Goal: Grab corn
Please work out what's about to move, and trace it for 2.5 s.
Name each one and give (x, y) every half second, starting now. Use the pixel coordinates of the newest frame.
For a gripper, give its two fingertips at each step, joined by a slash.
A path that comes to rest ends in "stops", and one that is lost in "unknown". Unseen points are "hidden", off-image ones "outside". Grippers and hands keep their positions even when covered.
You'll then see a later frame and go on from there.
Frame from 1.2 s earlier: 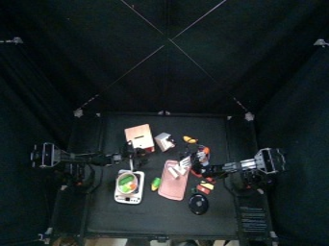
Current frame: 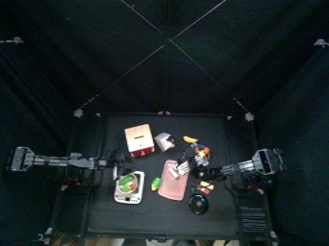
robot's left gripper: (136, 163)/(136, 173) (149, 170)/(149, 182) (154, 176)/(154, 188) (156, 183)/(159, 193) (157, 179)/(160, 189) (157, 177)/(160, 185)

